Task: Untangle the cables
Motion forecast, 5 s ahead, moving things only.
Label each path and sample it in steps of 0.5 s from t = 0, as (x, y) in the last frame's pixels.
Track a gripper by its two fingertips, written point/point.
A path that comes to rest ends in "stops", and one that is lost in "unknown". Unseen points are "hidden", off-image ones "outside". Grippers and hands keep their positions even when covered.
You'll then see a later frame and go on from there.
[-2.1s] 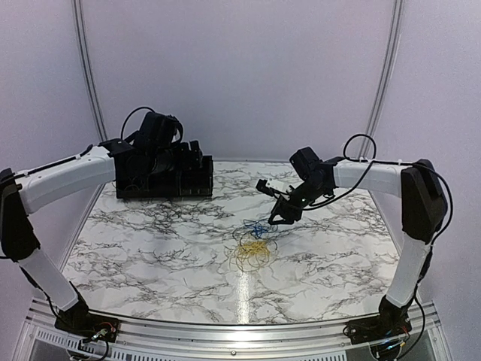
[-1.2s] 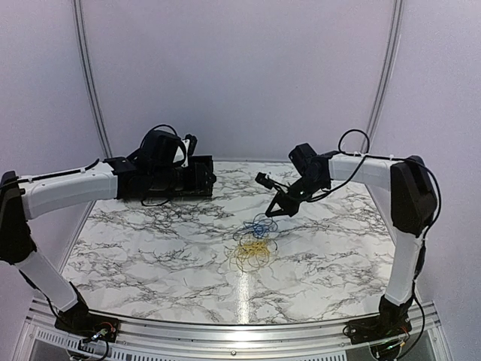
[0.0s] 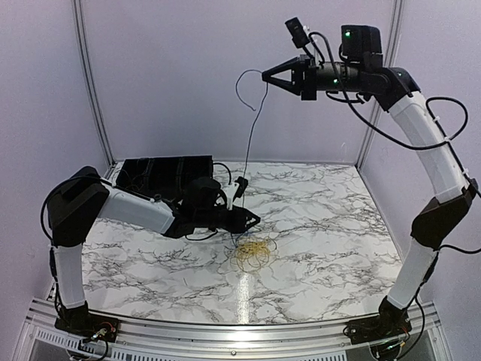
blue cable: (249, 148) (275, 97) (281, 117) (280, 126) (277, 135) (270, 149) (259, 160) (234, 155) (187, 128) (164, 124) (155, 139)
blue cable: (238, 236) (234, 244) (235, 239) (235, 238) (235, 238) (235, 237) (235, 237) (234, 237) (228, 238) stops
robot's left gripper: (252, 218)/(259, 221) (239, 242)/(247, 245) (238, 234)/(247, 237) (229, 173)/(242, 178) (241, 145)/(257, 157) (258, 153)/(264, 158) (243, 135)/(243, 135) (208, 111)/(208, 111) (172, 101)/(172, 101) (149, 90)/(149, 90) (141, 109)/(141, 109)
robot's right gripper: (264, 78)/(264, 78) (302, 16)/(302, 16) (326, 11)/(326, 11) (297, 72)/(297, 72) (294, 73)/(294, 73) (291, 74)/(291, 74) (302, 122)/(303, 122) (282, 172)/(287, 172) (284, 186)/(291, 185) (290, 181)/(296, 180) (298, 193)/(305, 191)

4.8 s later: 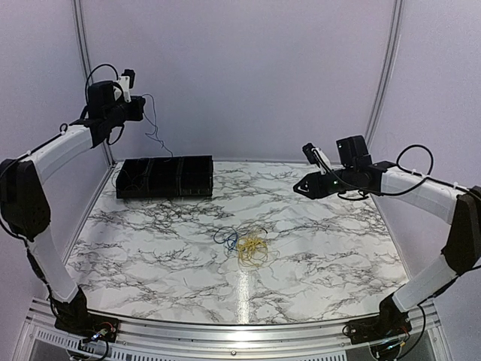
blue cable: (155, 129) (155, 152) (161, 162) (162, 169) (163, 176) (163, 178) (162, 179) (162, 179) (162, 179) (162, 179) hidden
blue cable: (228, 238) (228, 238) (228, 238) (228, 238) (228, 238) (228, 238) (228, 238) (228, 238) (228, 238) (228, 238) (226, 221)
robot's left gripper: (144, 101)/(144, 101) (148, 127)/(148, 127) (159, 141)/(159, 141) (161, 160)/(161, 160) (164, 173)/(164, 173) (158, 170)/(164, 168) (140, 160)/(163, 152) (169, 136)/(195, 137) (167, 148)/(194, 145) (108, 173)/(139, 161) (126, 171)/(147, 167)
robot's right gripper: (295, 189)/(301, 187) (302, 195)/(309, 193) (304, 199)/(310, 196) (306, 204)/(312, 201) (308, 204)/(315, 201) (310, 203)/(317, 199) (311, 201)/(318, 197) (287, 191)/(292, 180) (241, 224)/(243, 217) (231, 231)/(235, 225) (225, 219)/(226, 219)

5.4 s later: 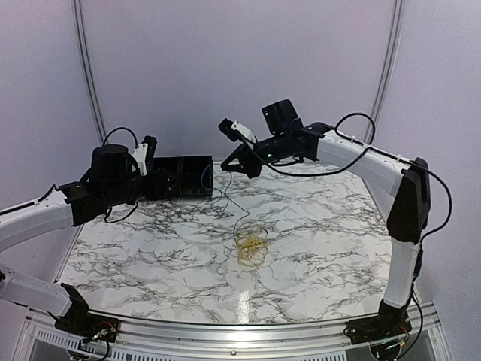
blue cable: (224, 196) (231, 196) (235, 144) (255, 89) (258, 153) (257, 181) (250, 194) (226, 185) (196, 168) (166, 151) (159, 161)
yellow cable: (252, 249) (251, 247) (249, 235) stops
yellow cable: (252, 249) (251, 247) (249, 236) stops
yellow cable: (253, 251) (252, 250) (252, 238) stops
robot's left gripper: (168, 180)/(183, 180) (209, 174)/(219, 174) (236, 182)/(239, 181) (232, 205)/(236, 204) (202, 184)/(212, 183) (207, 155)/(220, 160) (227, 167)/(234, 170) (237, 164)/(237, 164) (214, 138)/(214, 138) (158, 126)/(158, 126) (144, 135)/(144, 135)
robot's right gripper: (223, 169)/(223, 168) (226, 164)/(226, 164) (231, 81)/(231, 81) (272, 2)/(273, 2) (254, 108)/(254, 108) (254, 145)/(254, 145) (245, 156)/(245, 156) (246, 156)/(246, 155) (278, 164)/(285, 149) (289, 185)/(296, 170) (293, 192)/(300, 176)

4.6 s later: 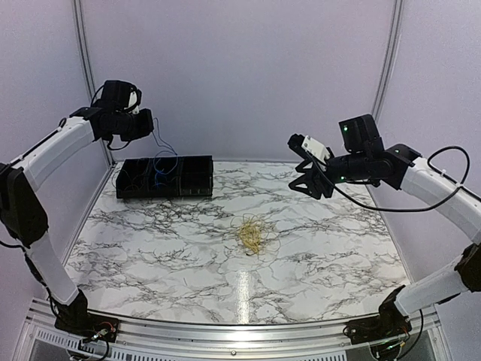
blue cable: (164, 152) (158, 163) (160, 173) (162, 178) (162, 180) (162, 180) (162, 180) hidden (162, 180) stops
yellow cable: (251, 234) (251, 234) (251, 234) (251, 234) (251, 234) (251, 234) (251, 234) (251, 232) (251, 210) (248, 103) (252, 140)
yellow cable: (251, 235) (251, 235) (251, 235) (251, 235) (251, 235) (251, 235) (251, 235) (251, 235) (254, 233) (223, 141) (241, 176)
robot's left gripper: (153, 128)/(153, 128) (143, 138)/(143, 138) (154, 163)/(154, 163) (164, 178)/(164, 178) (158, 172)/(166, 170) (156, 165)/(165, 162) (193, 186)/(206, 186) (230, 208)/(243, 210) (249, 218)/(258, 216) (249, 224)/(257, 222) (237, 207)/(247, 206)
robot's right gripper: (290, 186)/(297, 170) (294, 192)/(301, 176) (294, 196)/(302, 180) (294, 197)/(301, 181) (294, 199)/(300, 183) (272, 223)/(278, 212) (256, 223)/(260, 218) (255, 208)/(255, 207) (244, 168)/(244, 168) (263, 43)/(263, 43) (254, 112)/(254, 112)

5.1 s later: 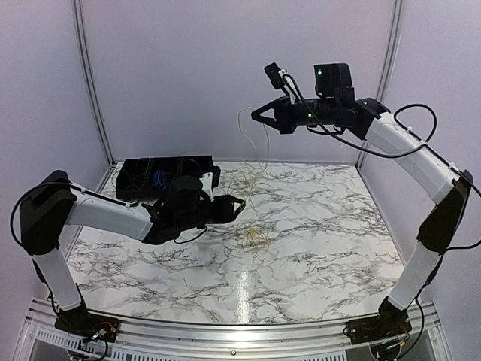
yellow cable: (253, 150) (251, 149) (252, 146) (255, 117) (261, 87) (249, 113) (222, 142) (201, 155) (194, 167) (196, 178) (197, 180)
yellow cable: (246, 185) (245, 196) (247, 208) (250, 218) (247, 226) (242, 229) stops
robot's left gripper: (234, 206)/(245, 205) (224, 208)/(237, 210) (236, 188)/(251, 192) (252, 202)/(252, 202) (241, 229)/(245, 230) (209, 191)/(234, 191) (171, 206)/(198, 204) (138, 207)/(162, 198) (139, 217)/(167, 211) (120, 214)/(146, 206) (180, 222)/(201, 224)
robot's right gripper: (254, 116)/(254, 116) (254, 115)/(254, 115) (254, 112)/(254, 112) (257, 81)/(257, 81) (279, 26)/(279, 25) (258, 82)/(258, 82) (227, 117)/(227, 116) (205, 129)/(205, 128) (200, 145)/(202, 144) (201, 148)/(212, 138) (242, 157)/(251, 144)

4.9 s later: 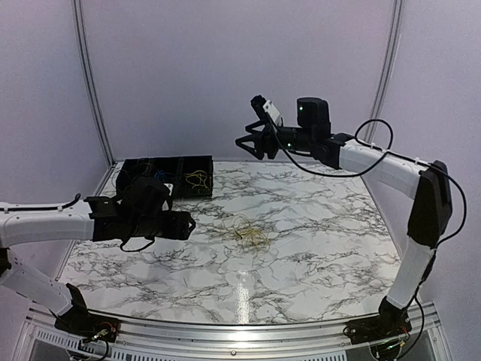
yellow cable: (240, 229) (240, 229) (241, 229) (251, 190) (250, 159) (251, 128) (248, 127) (251, 122) (248, 125) (250, 126) (254, 129)
robot's left gripper: (173, 223)/(194, 225) (212, 225)/(226, 222) (230, 222)/(230, 222) (241, 170)/(241, 170) (243, 142)/(243, 142) (238, 109)/(238, 109) (235, 105)/(235, 105) (235, 105)/(235, 105) (236, 105)/(236, 105) (238, 105)/(238, 105) (242, 108)/(242, 108)
robot's right gripper: (237, 143)/(246, 131) (271, 184)/(280, 167) (279, 199)/(288, 180) (262, 177)/(271, 160) (257, 173)/(268, 163) (256, 174)/(262, 169) (255, 170)/(262, 159) (265, 144)/(270, 134) (264, 164)/(266, 151) (264, 157)/(266, 147) (265, 145)/(266, 136)

